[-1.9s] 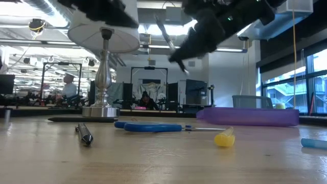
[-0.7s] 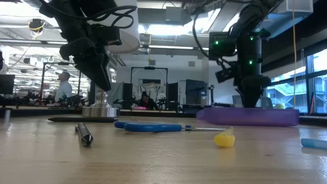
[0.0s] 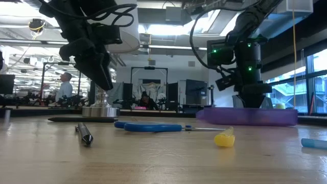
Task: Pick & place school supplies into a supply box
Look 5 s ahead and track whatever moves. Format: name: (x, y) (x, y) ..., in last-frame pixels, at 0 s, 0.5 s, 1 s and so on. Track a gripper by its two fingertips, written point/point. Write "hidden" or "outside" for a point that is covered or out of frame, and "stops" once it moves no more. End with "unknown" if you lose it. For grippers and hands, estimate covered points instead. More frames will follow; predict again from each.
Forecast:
black pen: (83, 120) (83, 120) (83, 120) (82, 120) (81, 120) (91, 107) (122, 66) (152, 26) (164, 17) (165, 13) (167, 16)
robot's left gripper: (112, 88)/(108, 90) (102, 93)/(100, 94) (93, 107)/(89, 109) (86, 125)/(80, 128) (83, 125)/(82, 126) (94, 112)/(93, 112) (147, 50)/(146, 49) (164, 14)/(163, 13) (168, 13)/(168, 12) (170, 7)/(169, 7) (169, 15)/(168, 14)
robot's right gripper: (251, 121)/(250, 120) (253, 116)/(252, 114) (228, 83)/(228, 84) (229, 77)/(228, 78) (220, 69)/(220, 71) (209, 55)/(208, 59) (189, 31)/(187, 34) (178, 6)/(175, 11) outside outside outside

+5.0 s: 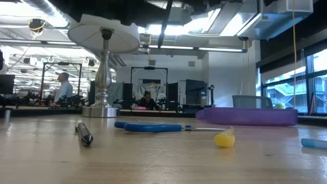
black pen: (167, 16) (204, 67) (247, 95) (249, 104) (250, 109) hidden hidden hidden hidden hidden hidden
robot's left gripper: (169, 17)/(167, 15) (151, 57)/(150, 58) (148, 61)/(147, 61) (148, 61)/(147, 61) (148, 61)/(147, 61) (145, 65)/(144, 65) (145, 64)/(144, 65) (153, 55)/(152, 55) (153, 54)/(153, 53) (153, 54)/(153, 53) (151, 58)/(151, 57)
robot's right gripper: outside (201, 58)/(201, 58) (239, 94)/(239, 94) (237, 106)/(237, 105) (237, 107)/(237, 105) (232, 90)/(233, 92) (296, 69)/(294, 78) outside outside outside outside

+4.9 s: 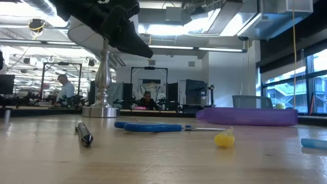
light blue pen: (319, 144) (321, 142) (319, 100) (287, 66) (257, 85) (249, 105) hidden hidden hidden hidden hidden
glossy dark pen: (84, 133) (84, 133) (84, 133) (84, 133) (84, 133) (84, 133) (84, 133) (98, 133) (111, 131) (107, 129) (104, 127)
robot's left gripper: (152, 56)/(152, 55) (140, 70)/(139, 70) (139, 71)/(138, 70) (125, 77)/(121, 75) (109, 70)/(101, 66) (103, 71)/(91, 70) (97, 107)/(80, 110) (92, 129)/(75, 134) (87, 130)/(82, 132) (86, 131)/(81, 132) (85, 129)/(80, 130)
robot's right gripper: outside outside outside (310, 63)/(310, 63) (264, 86)/(263, 86) (256, 108)/(256, 108) (255, 115)/(255, 114) (254, 115)/(254, 114) stops

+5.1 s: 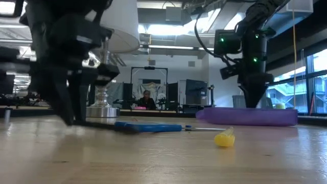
glossy dark pen: (103, 126) (135, 91) (167, 57) (186, 38) (187, 32) (186, 37) (201, 53) (217, 69) (235, 85) (247, 103) (246, 106)
robot's left gripper: (82, 123)/(78, 123) (126, 75)/(123, 76) (157, 47)/(155, 49) (161, 42)/(159, 45) (163, 36)/(162, 39) (162, 38)/(161, 41) (163, 36)/(160, 43) (156, 38)/(152, 46) (146, 65)/(140, 66) (138, 92)/(132, 95) (134, 113)/(126, 116)
robot's right gripper: (250, 112)/(249, 110) (208, 57)/(207, 66) (196, 33)/(197, 46) (194, 25)/(196, 39) (195, 28)/(197, 42) (196, 34)/(197, 38) (194, 33)/(195, 38) (214, 74)/(214, 76) (252, 87)/(252, 88) (265, 107)/(265, 107) (258, 108)/(258, 108)

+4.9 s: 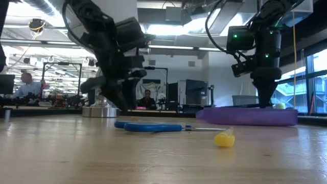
orange pencil: (134, 120) (134, 120) (135, 120) (128, 120) (119, 122) (115, 123) stops
robot's left gripper: (135, 109)/(127, 112) (136, 117)/(128, 121) (138, 121)/(132, 123) (126, 126)/(126, 126) (110, 132)/(110, 132) (107, 130)/(105, 131) (115, 113)/(109, 115) (85, 100)/(77, 100) (76, 115)/(68, 116) (76, 123)/(69, 124) (72, 128)/(70, 129)
robot's right gripper: (261, 109)/(261, 109) (256, 108)/(256, 108) stops

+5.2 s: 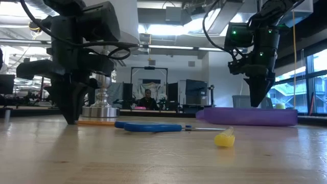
orange pencil: (114, 124) (121, 120) (151, 96) (175, 64) (181, 55) (185, 50) (190, 44) (190, 44) (190, 42) stops
robot's left gripper: (71, 128)/(70, 128) (81, 119)/(81, 119) (111, 101)/(110, 101) (141, 71)/(140, 71) (141, 68)/(141, 68) (147, 61)/(146, 62) (156, 50)/(156, 51) (158, 45)/(158, 46) (159, 43)/(159, 44) (162, 37)/(159, 42) (149, 37)/(143, 43)
robot's right gripper: (253, 106)/(254, 106) (229, 68)/(230, 72) (206, 46)/(207, 55) (189, 38)/(190, 48) (192, 35)/(193, 49) (188, 38)/(190, 54) (189, 34)/(191, 50) (189, 36)/(191, 48) (190, 41)/(190, 43) (190, 41)/(190, 42) (193, 46)/(193, 47)

